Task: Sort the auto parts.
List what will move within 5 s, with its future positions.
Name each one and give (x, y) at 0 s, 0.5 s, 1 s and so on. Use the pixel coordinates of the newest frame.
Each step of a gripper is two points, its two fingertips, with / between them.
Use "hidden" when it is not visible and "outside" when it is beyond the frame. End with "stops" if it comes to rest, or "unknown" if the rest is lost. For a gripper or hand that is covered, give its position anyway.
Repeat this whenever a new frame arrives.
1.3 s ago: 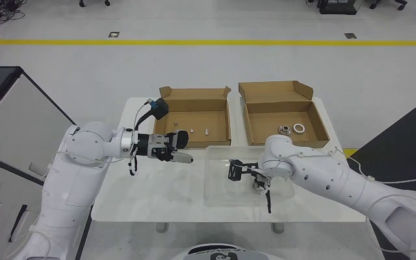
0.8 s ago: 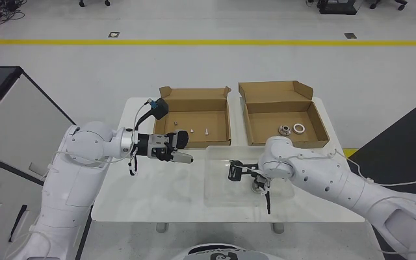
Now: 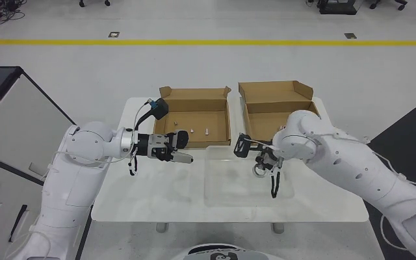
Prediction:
silver metal ring: (259, 170) (257, 159) (261, 152) (269, 147) (278, 142) (288, 129) (301, 110) (291, 111) (326, 106) (299, 114) (313, 106)
robot's right gripper: (262, 168)/(262, 168) (267, 162)/(267, 161) (250, 157)/(251, 157) (243, 152)/(243, 152) (267, 148)/(266, 148) (292, 137)/(291, 137) (309, 115)/(308, 116) (278, 122)/(277, 122) (301, 115)/(300, 115) (289, 122)/(289, 122) (303, 118)/(302, 119)

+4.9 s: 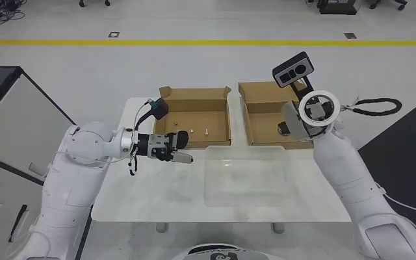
silver metal ring: (319, 108) (287, 100) (275, 102) (267, 112) (265, 122) (262, 127) stops
robot's right gripper: (303, 118)/(302, 119) (274, 108)/(273, 109) (278, 103)/(278, 103) (272, 116)/(272, 116) (271, 125)/(272, 125) (268, 131)/(268, 130) (263, 131)/(274, 130) (256, 114)/(275, 116) (252, 100)/(274, 108) (286, 108)/(286, 123) (306, 110)/(296, 127)

